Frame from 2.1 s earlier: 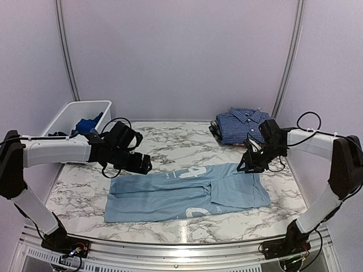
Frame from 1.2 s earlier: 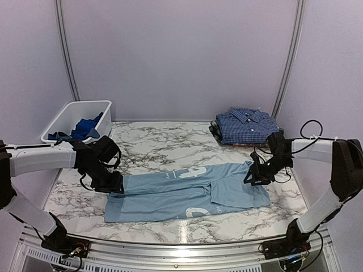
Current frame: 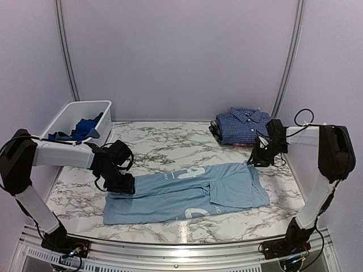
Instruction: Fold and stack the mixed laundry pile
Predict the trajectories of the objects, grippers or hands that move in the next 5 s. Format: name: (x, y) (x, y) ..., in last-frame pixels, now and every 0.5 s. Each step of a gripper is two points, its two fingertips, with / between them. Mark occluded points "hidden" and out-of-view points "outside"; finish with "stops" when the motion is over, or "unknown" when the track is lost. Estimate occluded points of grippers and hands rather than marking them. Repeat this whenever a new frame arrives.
light blue printed T-shirt: (185, 194) (185, 194) (186, 193) (186, 193) (186, 193) (182, 192) (163, 186) (156, 184) (155, 183) (159, 182) (166, 182)
robot's left gripper: (122, 191)/(134, 192) (127, 181)/(139, 182) (121, 187)/(133, 188) (118, 187)/(131, 188) (124, 170)/(137, 172) (127, 188)/(137, 188) (106, 200)/(117, 198) (111, 184)/(123, 184) (133, 203)/(140, 208) (173, 212)/(179, 216) (165, 181)/(176, 186)
robot's right gripper: (248, 163)/(253, 165) (243, 160)/(248, 162) (245, 163)/(245, 163) (247, 161)/(251, 163) (237, 159)/(242, 161) (233, 191)/(239, 193) (200, 161)/(205, 161) (202, 150)/(207, 150) (199, 168)/(204, 167) (196, 148)/(201, 147) (194, 145)/(199, 144)

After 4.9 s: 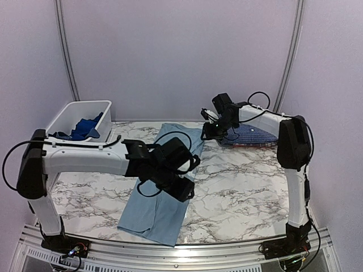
light blue printed T-shirt: (166, 182) (166, 182) (184, 173) stops
robot's left gripper: (182, 190)/(192, 196) (143, 192)/(151, 195) (172, 204)/(179, 207) (161, 191)/(176, 193) (158, 217)/(169, 216) (170, 221)/(181, 220) (162, 225)/(168, 224) (161, 223)/(168, 223) (165, 222)/(171, 222) (166, 222)/(174, 222) (166, 222)/(166, 222)
robot's right gripper: (201, 140)/(206, 139) (185, 171)/(191, 170) (197, 155)/(202, 155) (207, 148)/(212, 148) (225, 202)/(230, 202) (223, 210)/(229, 211) (221, 212)/(226, 213) (218, 213)/(223, 214) (218, 213)/(222, 214) (217, 213)/(221, 214) (218, 215)/(218, 215)

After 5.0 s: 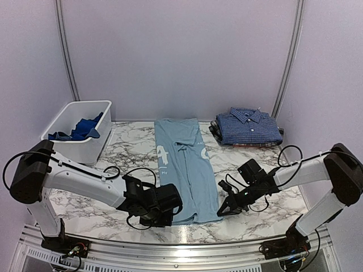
light blue printed T-shirt: (186, 172) (184, 173) (185, 175) (185, 176) (187, 182) (184, 170) (183, 160) stops
robot's left gripper: (165, 222)/(165, 222) (152, 222)/(160, 222) (151, 224)/(160, 222) (162, 227)/(162, 227) (166, 233)/(166, 233) (155, 189)/(155, 189) (161, 152)/(161, 152) (162, 154)/(162, 154) (150, 153)/(160, 147) (169, 163)/(176, 161) (170, 165)/(175, 163)
robot's right gripper: (218, 215)/(218, 215) (218, 216)/(221, 217) (218, 218)/(222, 219) (219, 220)/(219, 220) (223, 227)/(223, 227) (212, 181)/(212, 181) (203, 150)/(203, 150) (203, 151)/(203, 151) (206, 144)/(210, 148) (192, 158)/(194, 160) (190, 168)/(192, 170)

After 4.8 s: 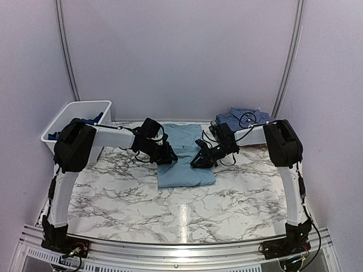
light blue printed T-shirt: (183, 157) (183, 160) (183, 160) (183, 160) (183, 160) (183, 160) (184, 172) (185, 179) (184, 186) (182, 193) (181, 198)
robot's left gripper: (171, 162)/(176, 159) (163, 176)/(170, 173) (152, 186)/(161, 182) (158, 192)/(166, 188) (158, 191)/(163, 188) (160, 192)/(160, 192) (163, 206)/(163, 206) (163, 186)/(163, 186) (163, 165)/(163, 165) (159, 188)/(159, 188) (152, 188)/(152, 188)
robot's right gripper: (191, 165)/(193, 167) (192, 182)/(195, 184) (211, 176)/(215, 178) (213, 185)/(217, 187) (214, 187)/(214, 187) (214, 187)/(214, 187) (217, 199)/(217, 199) (218, 179)/(218, 179) (209, 160)/(209, 160) (207, 189)/(207, 189) (213, 190)/(213, 190)

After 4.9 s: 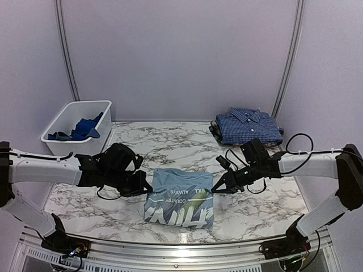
light blue printed T-shirt: (181, 198) (182, 193) (183, 190) (183, 189) (183, 187) (183, 185) (182, 181) (180, 180) (180, 180) (180, 180) (177, 178)
robot's left gripper: (152, 190)/(152, 190) (155, 171)/(155, 171) (156, 164)/(156, 164) (157, 167)/(157, 167) (142, 152)/(159, 147) (169, 171)/(184, 165) (154, 163)/(167, 155) (172, 186)/(186, 179) (156, 191)/(169, 182) (169, 162)/(182, 153) (149, 165)/(163, 158)
robot's right gripper: (212, 191)/(212, 191) (217, 173)/(217, 173) (212, 165)/(212, 165) (209, 168)/(209, 168) (214, 143)/(218, 147) (190, 167)/(194, 171) (195, 156)/(199, 161) (186, 179)/(190, 184) (198, 181)/(201, 186) (187, 156)/(190, 160) (193, 154)/(197, 159)

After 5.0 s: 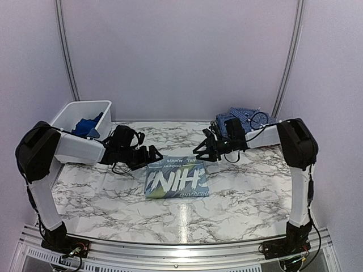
light blue printed T-shirt: (177, 178) (177, 178) (177, 178) (179, 181) (180, 183) (181, 186) (187, 182) (201, 162) (210, 150) (191, 183) (183, 196)
robot's left gripper: (148, 164)/(163, 158) (183, 171)/(195, 184) (200, 190)/(203, 198) (204, 194)/(205, 195) (206, 193)/(206, 194) (205, 195)/(206, 197) (191, 181)/(204, 198) (145, 159)/(165, 165) (122, 157)/(143, 159) (110, 167)/(130, 164) (137, 192)/(157, 194)
robot's right gripper: (194, 152)/(197, 157) (219, 160)/(223, 165) (224, 174)/(228, 180) (212, 178)/(218, 188) (205, 179)/(209, 189) (201, 176)/(203, 183) (204, 174)/(204, 174) (232, 136)/(232, 136) (200, 157)/(201, 157) (152, 195)/(163, 187) (193, 168)/(201, 168)

